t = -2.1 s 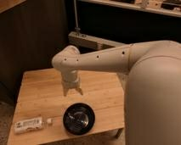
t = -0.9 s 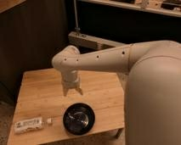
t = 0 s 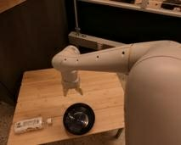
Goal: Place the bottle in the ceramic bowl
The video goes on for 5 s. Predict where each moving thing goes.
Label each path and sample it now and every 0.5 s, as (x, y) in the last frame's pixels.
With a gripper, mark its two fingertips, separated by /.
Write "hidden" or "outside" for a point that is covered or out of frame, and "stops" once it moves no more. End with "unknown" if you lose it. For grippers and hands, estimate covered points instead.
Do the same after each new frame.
robot's right gripper: (64, 95)/(82, 93) (64, 95)/(82, 93) (57, 99)/(73, 91) (52, 101)/(64, 89) (50, 102)/(61, 89) (46, 112)/(47, 95) (44, 114)/(41, 96) (36, 121)/(33, 102) (44, 123)/(42, 104) (45, 124)/(42, 106) (42, 126)/(39, 108)

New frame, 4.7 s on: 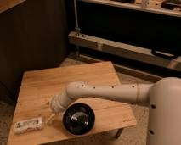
clear plastic bottle with white label: (32, 125) (32, 125) (32, 125) (32, 125) (32, 125) (32, 125) (31, 126) (31, 127) (32, 128) (36, 126) (41, 121)
robot's right gripper: (43, 125)/(40, 107) (43, 126)/(39, 109) (46, 127)/(41, 111) (47, 129)/(41, 113) (47, 131)/(41, 115) (45, 133)/(40, 117) (43, 133)/(39, 118) (40, 127)/(39, 122) (43, 121)/(42, 120) (44, 119)/(44, 118) (47, 111)/(47, 109)

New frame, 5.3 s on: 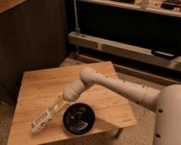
clear plastic bottle with white label: (44, 118) (54, 116) (63, 116) (68, 115) (77, 114) (80, 114) stops
robot's right gripper: (53, 108)/(53, 107) (61, 105)/(60, 104) (70, 106)/(69, 104) (77, 105)/(77, 104) (85, 105)/(85, 104) (88, 106)/(88, 104) (88, 106)/(87, 104) (88, 106)/(87, 104) (88, 107)/(87, 103) (89, 113)/(86, 97) (90, 115)/(86, 95)

